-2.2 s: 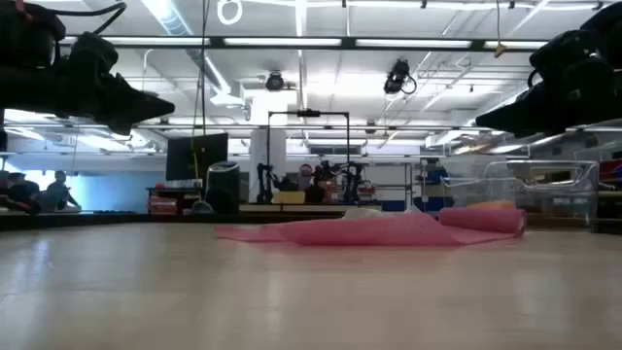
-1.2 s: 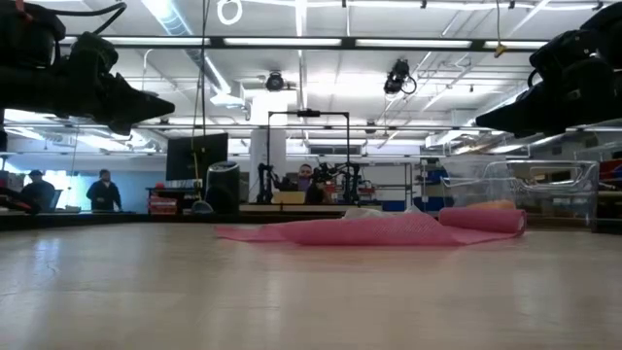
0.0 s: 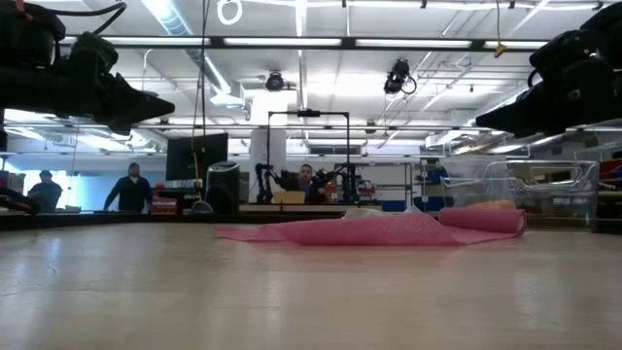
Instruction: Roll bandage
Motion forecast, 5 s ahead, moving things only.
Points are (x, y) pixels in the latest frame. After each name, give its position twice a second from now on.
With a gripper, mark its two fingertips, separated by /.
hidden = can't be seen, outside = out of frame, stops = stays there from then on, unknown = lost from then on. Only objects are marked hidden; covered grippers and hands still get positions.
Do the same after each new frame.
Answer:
robot's right gripper: (477, 123)/(477, 123) (477, 123)/(477, 123) (476, 119)/(476, 119) (477, 49)/(476, 49) (442, 52)/(441, 53) (353, 77)/(353, 82) (307, 169)/(309, 173) (273, 199)/(278, 202) (279, 218)/(284, 222) (277, 215)/(282, 219) (269, 228)/(273, 230)

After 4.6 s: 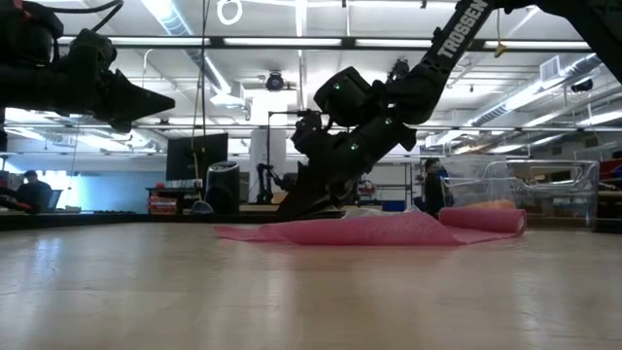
pink bandage: (391, 228) (391, 228) (352, 209) (313, 190) (303, 211) (330, 260) stops
robot's left gripper: (174, 105)/(174, 104) (174, 101)/(174, 101) (174, 101)/(174, 101) (174, 101)/(174, 101) (174, 101)/(174, 101) (174, 101)/(174, 101) (174, 101)/(174, 101) (174, 93)/(174, 93) (171, 64)/(171, 63) (173, 70)/(172, 69) (173, 85)/(172, 83)
robot's right gripper: (276, 217)/(280, 221) (270, 229)/(272, 231) (242, 196)/(242, 196) (194, 113)/(194, 114) (188, 34)/(196, 54) (307, 75)/(317, 102) (502, 141)/(505, 139) (520, 172)/(531, 173) (489, 192)/(504, 193) (491, 205)/(501, 208) (493, 191)/(505, 196)

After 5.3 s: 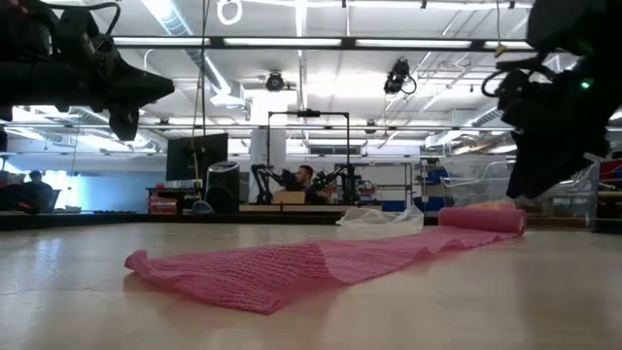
pink bandage: (330, 261) (330, 261) (330, 261) (340, 251) (351, 240) (331, 203) (309, 174) (301, 169) (302, 169) (308, 172) (315, 175)
robot's left gripper: (174, 90)/(172, 85) (175, 98)/(174, 93) (178, 108)/(176, 103) (178, 108)/(176, 103) (173, 76)/(172, 72) (183, 35)/(173, 21) (265, 18)/(262, 11) (320, 13)/(320, 4) (325, 10)/(325, 0) (330, 27)/(330, 16) (339, 28)/(339, 26)
robot's right gripper: (511, 198)/(529, 198) (518, 231)/(537, 232) (498, 222)/(519, 228) (495, 221)/(505, 222) (454, 180)/(458, 182) (382, 27)/(383, 30) (376, 27)/(377, 29) (376, 29)/(377, 30) (377, 30)/(378, 31) (379, 34)/(379, 35) (384, 44)/(384, 45)

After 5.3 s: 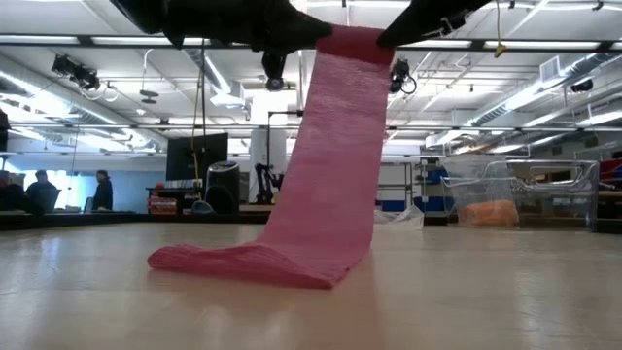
pink bandage: (319, 177) (310, 177) (301, 177) (294, 175) (287, 172) (284, 125) (291, 72) (295, 56) (280, 47) (247, 15) (220, 61)
robot's left gripper: (329, 36)/(329, 34) (300, 67)/(300, 66) (295, 78)/(295, 78) (295, 78)/(295, 77) (293, 80)/(294, 80) (279, 117)/(279, 117) (273, 98)/(273, 98) (264, 92)/(264, 92) (254, 99)/(253, 99) outside outside
robot's right gripper: (379, 40)/(382, 43) (379, 37)/(383, 43) (366, 171)/(358, 175) (337, 249)/(335, 248) (317, 231)/(317, 231) outside outside outside outside outside (303, 19)/(306, 20)

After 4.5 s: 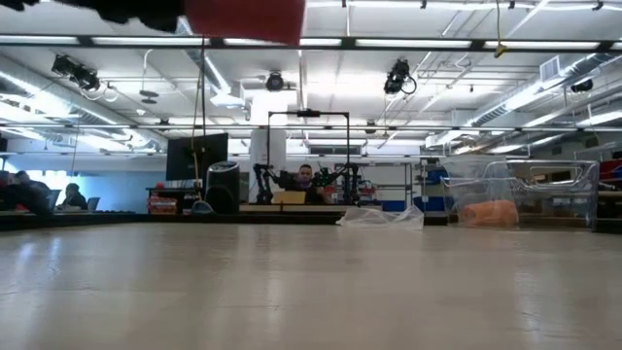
pink bandage: (247, 15) (220, 61) (186, 75) (177, 41) (229, 66) (225, 61) (222, 65) (227, 72) (243, 71) (249, 73) (255, 76)
robot's right gripper: outside (303, 19)/(306, 20) (329, 48)/(335, 52) (326, 112)/(327, 125) outside outside outside outside outside outside outside

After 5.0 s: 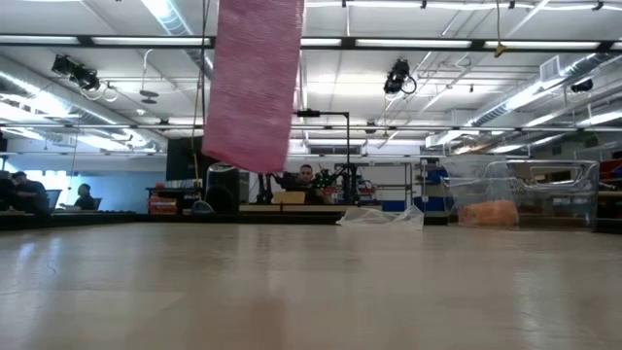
pink bandage: (255, 76) (243, 62) (252, 70) (262, 79) (270, 84) (269, 82) (267, 76) (270, 72) (276, 65) (281, 68) (275, 69)
robot's right gripper: outside outside outside/(288, 3) (259, 84)/(266, 96) (259, 115)/(266, 125) (287, 150)/(293, 158) (334, 141)/(335, 155) (317, 126)/(320, 138) (315, 113)/(310, 129) (316, 118)/(312, 128) (314, 136)/(314, 140)

